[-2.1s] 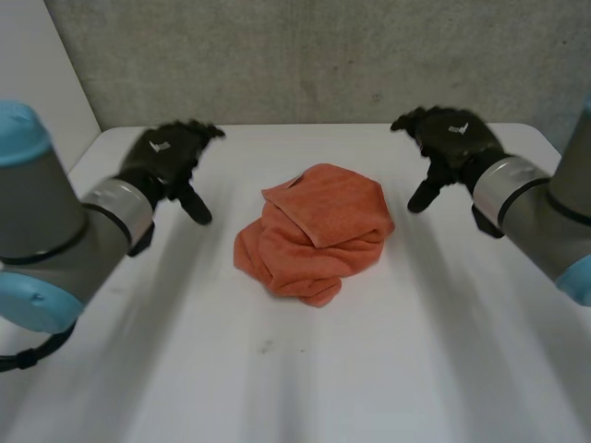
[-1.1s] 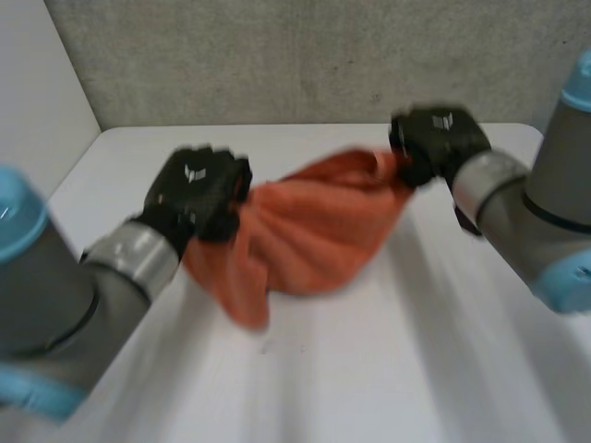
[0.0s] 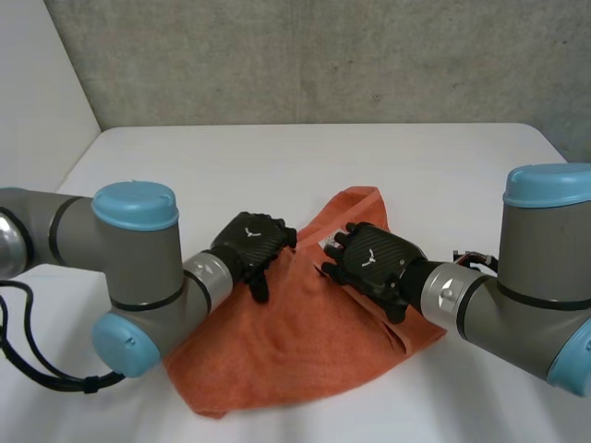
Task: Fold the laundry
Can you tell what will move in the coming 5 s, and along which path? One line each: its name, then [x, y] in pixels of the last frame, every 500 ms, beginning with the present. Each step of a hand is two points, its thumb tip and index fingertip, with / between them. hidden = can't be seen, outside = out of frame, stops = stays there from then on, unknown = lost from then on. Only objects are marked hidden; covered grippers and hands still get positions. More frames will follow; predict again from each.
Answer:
orange towel: [306, 316] [303, 311] [299, 213] [302, 134] [315, 210] [341, 180] [350, 193] [318, 249] [295, 108] [298, 152] [307, 256]
left robot hand: [262, 298]/[293, 246] [270, 282]/[289, 246] [225, 196]/[235, 171] [172, 198]/[182, 155] [190, 315]/[206, 251] [199, 287]/[214, 225] [231, 268]/[231, 227] [181, 272]/[187, 244] outside outside [173, 274]/[184, 244]
right robot hand: [396, 318]/[324, 269] [389, 298]/[337, 264] [410, 194]/[390, 168] [448, 168]/[437, 138] [422, 231]/[405, 204] [403, 117]/[395, 93] [396, 70]/[392, 48] [414, 256]/[383, 220] outside outside [413, 254]/[376, 183]

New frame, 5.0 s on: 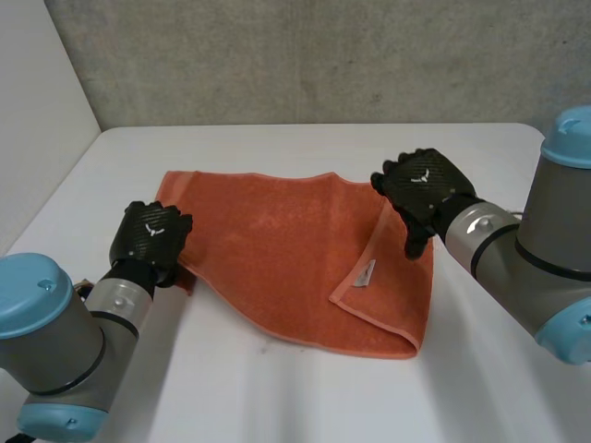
orange towel: [307, 256] [307, 256] [307, 256] [307, 256] [307, 256] [310, 249] [315, 238] [310, 193] [290, 98] [288, 119] [306, 236]
left robot hand: [173, 274]/[184, 244] [173, 276]/[184, 245] [173, 278]/[184, 247] [174, 279]/[185, 248] [175, 281]/[186, 249] [169, 280]/[181, 249] [160, 277]/[172, 247] [151, 247]/[162, 216] [140, 173]/[148, 141] [145, 191]/[153, 159] [159, 285]/[169, 254]
right robot hand: [413, 254]/[376, 183] [387, 304]/[332, 256] [387, 317]/[331, 278] [383, 312]/[335, 281] [385, 312]/[339, 279] [429, 300]/[388, 266] [496, 275]/[468, 248] [530, 227]/[512, 202] [513, 145]/[502, 117] [503, 159]/[495, 133] [508, 255]/[498, 234]

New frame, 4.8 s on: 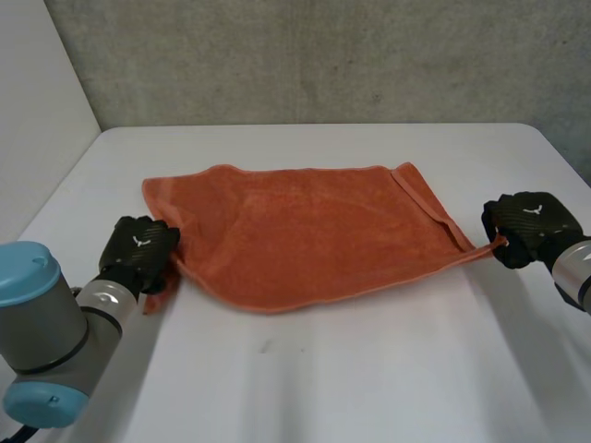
orange towel: [305, 234] [309, 238] [311, 253] [313, 269] [307, 171] [304, 90] [326, 240] [342, 271] [351, 242] [339, 243] [342, 242]
left robot hand: [162, 283]/[173, 253] [154, 287]/[164, 257] [144, 291]/[158, 261] [134, 295]/[153, 266] [127, 297]/[150, 269] outside [142, 272]/[160, 240] [157, 270]/[177, 239] [197, 192]/[213, 148] [207, 260]/[237, 179] [205, 263]/[234, 182]
right robot hand: [501, 255]/[491, 234] [517, 256]/[509, 235] [527, 270]/[512, 248] [535, 286]/[512, 263] [539, 296]/[513, 272] outside [522, 269]/[503, 246] [558, 273]/[530, 246] [504, 220]/[493, 162] [508, 281]/[490, 213] [526, 273]/[513, 227]

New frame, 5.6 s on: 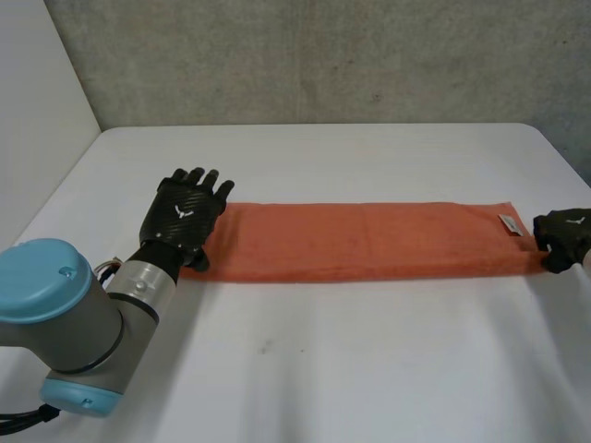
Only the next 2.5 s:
orange towel: [346, 242] [343, 245] [340, 248] [334, 248] [312, 244] [295, 255]
left robot hand: [202, 266]/[229, 185] [201, 265]/[228, 183] [200, 265]/[226, 181] [199, 265]/[225, 180] [208, 265]/[231, 180] [253, 269]/[266, 189]
right robot hand: [549, 265]/[541, 244] [509, 273]/[499, 248] [469, 281]/[457, 252] [416, 278]/[397, 244] [332, 242]/[297, 196] [339, 263]/[310, 198]

